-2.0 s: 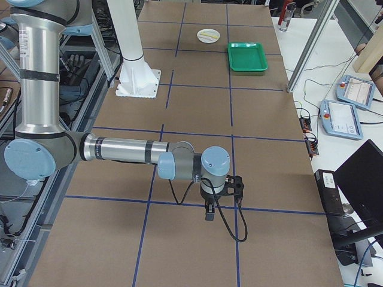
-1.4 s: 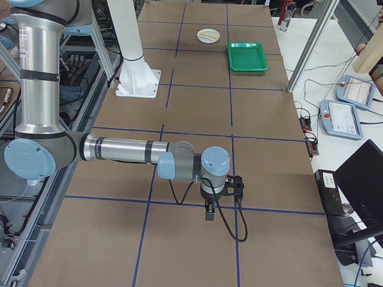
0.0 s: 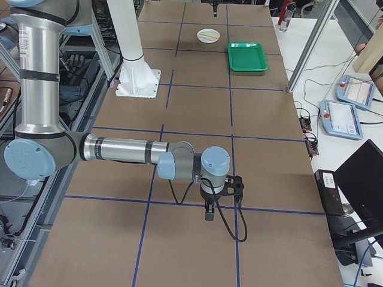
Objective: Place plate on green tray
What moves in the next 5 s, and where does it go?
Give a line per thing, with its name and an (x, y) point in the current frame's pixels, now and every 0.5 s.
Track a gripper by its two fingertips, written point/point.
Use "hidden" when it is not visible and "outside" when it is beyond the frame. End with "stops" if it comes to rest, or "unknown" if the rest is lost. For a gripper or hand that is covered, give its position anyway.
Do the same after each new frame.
white plate with yellow cutlery: (208, 36) (208, 36) (208, 36) (208, 36) (208, 36) (208, 36) (208, 36) (208, 35) (213, 31) (218, 27) (224, 27)
robot's left gripper: (213, 18)/(213, 22) (213, 25)/(212, 30) (214, 28)/(213, 32) (213, 31)/(212, 35) (211, 34)/(211, 36) (210, 34)/(210, 36) (208, 34)/(208, 34) (208, 31)/(208, 31) (208, 28)/(208, 28) (210, 23)/(210, 23) (226, 23)/(226, 23)

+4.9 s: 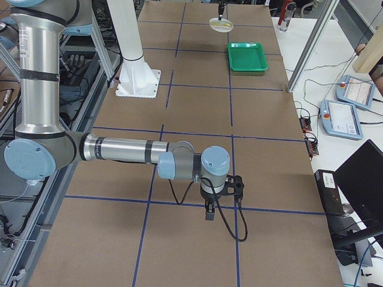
white plate with yellow cutlery: (221, 25) (230, 35) (238, 45) (245, 54) (246, 55) stops
robot's left gripper: (221, 22)/(222, 22) (234, 29)/(234, 29) (238, 41)/(238, 41) (238, 51)/(238, 51) (238, 52)/(239, 52) (239, 48)/(242, 49) (238, 29)/(241, 30) (238, 11)/(234, 14) outside/(231, 4) outside outside

